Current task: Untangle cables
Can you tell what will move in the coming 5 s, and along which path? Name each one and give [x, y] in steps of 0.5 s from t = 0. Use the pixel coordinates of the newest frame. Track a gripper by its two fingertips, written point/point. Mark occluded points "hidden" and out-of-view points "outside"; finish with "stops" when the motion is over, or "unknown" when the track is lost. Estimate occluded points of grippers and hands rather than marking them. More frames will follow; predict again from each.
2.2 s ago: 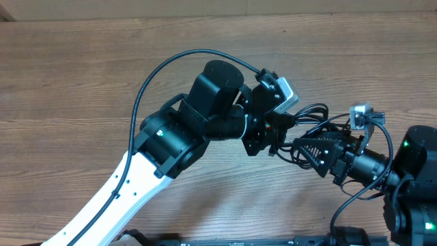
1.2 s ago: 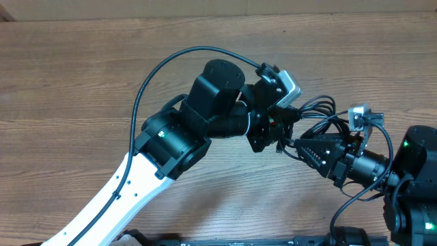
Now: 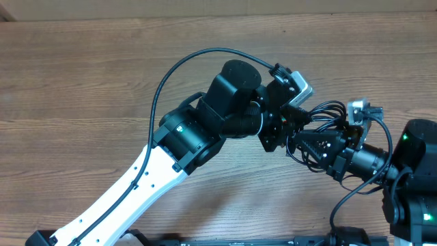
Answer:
tangled black cables: [318, 134] [293, 121] [281, 122] [273, 126] [245, 126] [257, 129] [268, 131] [274, 130] [280, 129] [286, 128] [287, 130]
robot's left gripper: [310, 120]/[310, 120] [270, 105]/[270, 105] [236, 113]/[236, 113] [229, 117]/[229, 117] [222, 113]/[222, 113] [238, 107]/[238, 107] [249, 112]/[249, 112] [256, 114]/[256, 114] [260, 107]/[260, 107] [265, 106]/[265, 106] [267, 108]/[267, 108]
robot's right gripper: [297, 135]/[298, 134] [294, 136]/[294, 136] [292, 142]/[292, 142] [297, 126]/[297, 126] [306, 112]/[312, 111] [302, 124]/[318, 125] [304, 128]/[323, 127] [298, 140]/[318, 131] [301, 139]/[311, 139] [304, 133]/[308, 136] [309, 132]/[309, 132]

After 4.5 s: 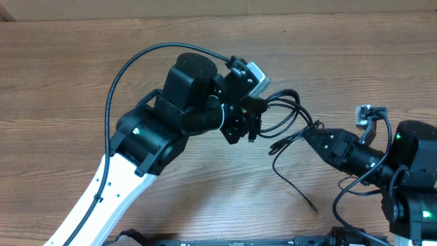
tangled black cables: [286, 128] [287, 130] [288, 131] [290, 133] [286, 145] [283, 150] [282, 131] [283, 121] [287, 122] [293, 123] [280, 127]
robot's left gripper: [265, 106]/[265, 106] [267, 108]/[267, 108] [254, 103]/[254, 104] [258, 115]/[258, 115] [284, 150]/[284, 150] [264, 126]/[264, 126] [265, 103]/[265, 103] [271, 99]/[271, 99] [273, 102]/[273, 102] [272, 104]/[272, 104] [262, 122]/[262, 122]
robot's right gripper: [304, 133]/[308, 136] [309, 132]/[309, 132] [301, 121]/[301, 121] [300, 119]/[300, 119] [302, 114]/[302, 114] [302, 110]/[311, 108] [305, 107]/[312, 122] [308, 103]/[306, 122] [304, 110]/[304, 110] [302, 91]/[302, 91] [302, 97]/[302, 96]

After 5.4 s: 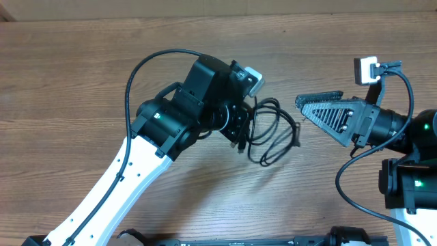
tangled black cables: [266, 131] [227, 118] [229, 113] [238, 131] [251, 129] [259, 130] [267, 132] [279, 132] [267, 119] [215, 115] [221, 119]
robot's left gripper: [254, 115]/[254, 115] [208, 107]/[208, 107] [202, 108]/[202, 108] [221, 126]/[221, 126] [229, 118]/[230, 118] [231, 115]/[231, 114] [245, 136]/[246, 136] [268, 128]/[268, 128] [222, 106]/[222, 106] [178, 96]/[178, 96] [196, 100]/[196, 100]
robot's right gripper: [302, 108]/[297, 98] [300, 104]/[296, 97] [288, 111]/[290, 116] [268, 132]/[286, 126] [274, 133]/[298, 126] [275, 132]/[301, 124] [287, 115]/[316, 116] [295, 118]/[326, 126] [313, 120]/[343, 135] [320, 117]/[348, 134] [291, 122]/[309, 123]

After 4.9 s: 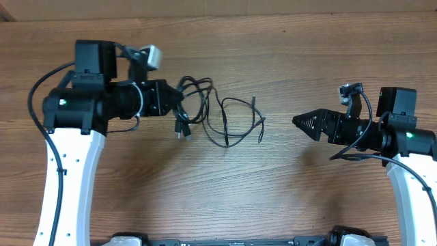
tangled black cables: [214, 113] [249, 141] [254, 153] [260, 165] [262, 165] [263, 167] [265, 163] [267, 137] [266, 100] stops
robot's left gripper: [183, 97]/[183, 97] [220, 113]/[220, 113] [225, 120]/[225, 120] [243, 134]/[243, 134] [246, 132]/[246, 133] [250, 135]/[250, 135] [254, 117]/[252, 149] [234, 104]/[247, 153] [225, 91]/[252, 112] [230, 100]/[250, 85] [249, 100]/[264, 76]
robot's right gripper: [294, 120]/[314, 123] [277, 127]/[294, 123] [269, 139]/[292, 115] [267, 136]/[287, 108] [275, 125]/[275, 125] [268, 137]/[275, 122] [270, 130]/[270, 130] [275, 101]/[275, 101] [281, 62]/[281, 62] [285, 55]/[285, 55] [284, 59]/[284, 59]

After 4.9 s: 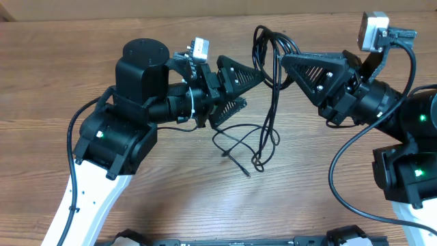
tangled black cables: [264, 98] [265, 99] [264, 101] [263, 102] [262, 104] [261, 107] [259, 113] [252, 120] [243, 124] [240, 124] [236, 124]
robot's left gripper: [247, 101]/[263, 77] [257, 111]/[269, 90] [252, 114]/[263, 87] [246, 105]/[256, 74] [253, 94]/[265, 66] [283, 85]/[286, 79] [284, 83]/[284, 83] [278, 86]/[279, 86] [243, 79]/[243, 80] [244, 85]/[245, 85] [224, 64]/[224, 64]
robot's right gripper: [284, 58]/[284, 58] [282, 60]/[282, 60] [282, 61]/[282, 61] [281, 62]/[281, 62] [278, 68]/[278, 68] [273, 68]/[273, 68] [273, 76]/[275, 60] [276, 77]/[287, 70] [290, 87]/[316, 93] [298, 112]/[332, 105] [287, 129]/[309, 113]

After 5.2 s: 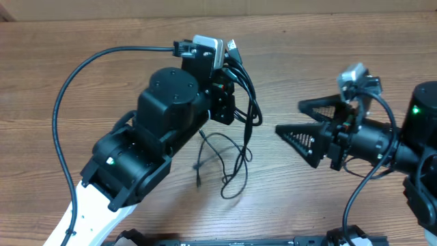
tangled black cables: [235, 124] [235, 123] [235, 122] [233, 119] [225, 113] [223, 116] [227, 120] [231, 125] [234, 127] [229, 125] [222, 124]
robot's left gripper: [234, 70]/[234, 70] [222, 75]/[223, 75] [226, 77]/[226, 77] [217, 74]/[217, 74] [198, 76]/[198, 76] [208, 79]/[208, 78] [229, 87]/[229, 87] [235, 89]/[235, 89] [225, 84]/[226, 84] stops
robot's right gripper: [279, 128]/[298, 106] [253, 111]/[267, 96] [258, 98]/[260, 97] [263, 102]/[263, 102] [256, 104]/[279, 90] [247, 107]/[269, 82] [248, 105]/[271, 71] [253, 90]/[258, 82] [256, 91]/[256, 91] [278, 78]/[293, 74] [252, 94]/[276, 71]

